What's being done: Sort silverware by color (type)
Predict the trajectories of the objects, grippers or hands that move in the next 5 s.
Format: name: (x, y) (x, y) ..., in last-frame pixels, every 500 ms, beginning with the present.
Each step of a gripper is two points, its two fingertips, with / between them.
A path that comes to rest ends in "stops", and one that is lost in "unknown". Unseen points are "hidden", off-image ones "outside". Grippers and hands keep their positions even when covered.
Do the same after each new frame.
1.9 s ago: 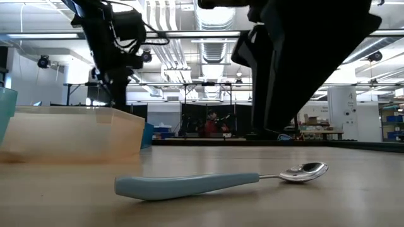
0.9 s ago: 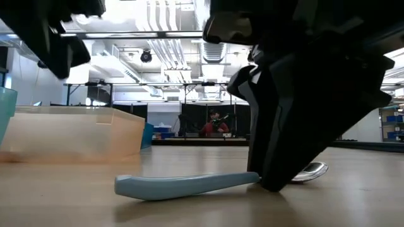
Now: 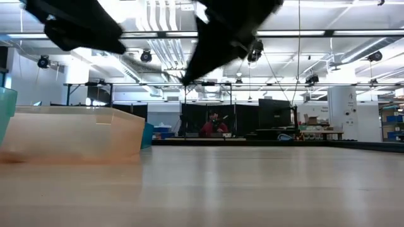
spoon with gray-blue handle: hidden hidden hidden (139, 5) (134, 11) (81, 53) hidden hidden hidden hidden hidden
robot's left gripper: (123, 49)/(120, 33) (125, 8)/outside outside outside outside (98, 67)/(98, 67) (38, 94)/(36, 94) (70, 91)/(66, 94) (89, 54)/(94, 53) (90, 69)/(95, 65) (92, 62)/(98, 58)
robot's right gripper: (190, 89)/(190, 89) (158, 21)/(159, 21) (143, 1)/(144, 2) outside outside (188, 87)/(192, 87) (280, 117)/(277, 115) (298, 100)/(297, 100) (310, 108)/(310, 108) (315, 129)/(316, 130) (316, 132)/(317, 132)

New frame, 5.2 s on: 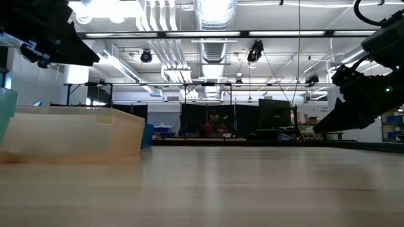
robot's left gripper: (92, 62)/(98, 58) (92, 66)/(96, 62) (95, 63)/(100, 61) (102, 62)/(106, 60) (110, 55)/(115, 54) (132, 70)/(139, 69) (117, 68)/(121, 62) (106, 75)/(111, 71) (103, 77)/(108, 72) (99, 80)/(105, 75) (99, 82)/(105, 77)
robot's right gripper: (316, 132)/(317, 132) (306, 96)/(307, 98) (312, 80)/(315, 83) (333, 74)/(337, 77) (335, 76)/(339, 79) stops

